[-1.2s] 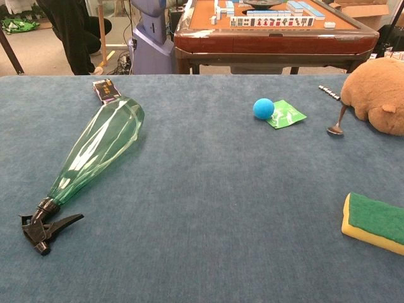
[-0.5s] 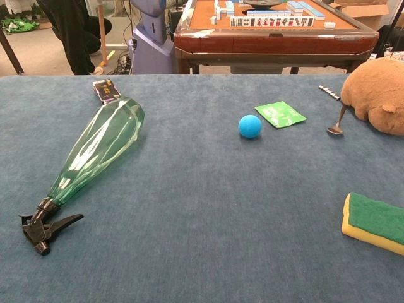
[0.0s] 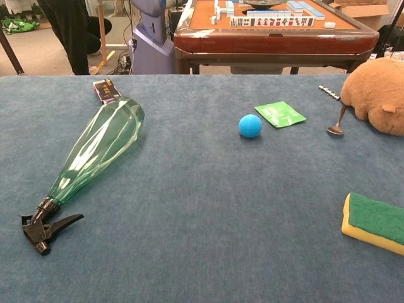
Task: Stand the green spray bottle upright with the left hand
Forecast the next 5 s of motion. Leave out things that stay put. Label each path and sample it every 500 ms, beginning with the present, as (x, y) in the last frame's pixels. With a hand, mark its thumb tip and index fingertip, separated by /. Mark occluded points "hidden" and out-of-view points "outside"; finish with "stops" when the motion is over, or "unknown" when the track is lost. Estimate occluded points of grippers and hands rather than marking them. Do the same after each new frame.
green spray bottle: (92, 160) (92, 160) (92, 160) (92, 160) (89, 161) (85, 160) (85, 159) (85, 159) (85, 160) (87, 158) (102, 129)
left robot hand: outside (54, 140)/(99, 85) (99, 135)/(129, 97) (147, 126)/(154, 111) (131, 114)/(122, 111) (90, 115)/(81, 105) (65, 139)/(81, 108) (59, 180)/(105, 142) (71, 184)/(110, 153) (82, 181)/(110, 155) (103, 149)/(119, 117)

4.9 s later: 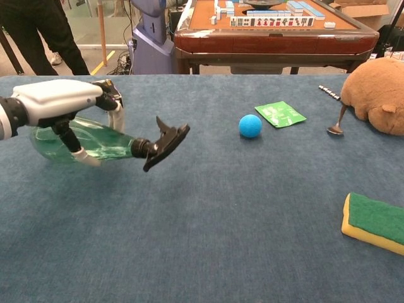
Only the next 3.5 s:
green spray bottle: (98, 141) (116, 78) (121, 78) (114, 84) (114, 86) (118, 87) stops
left robot hand: (98, 163)/(118, 134) (123, 92)/(123, 51) (129, 71)/(121, 44) (118, 85)/(105, 47) (106, 94)/(100, 46) (78, 98)/(80, 44) (44, 102)/(52, 41) outside

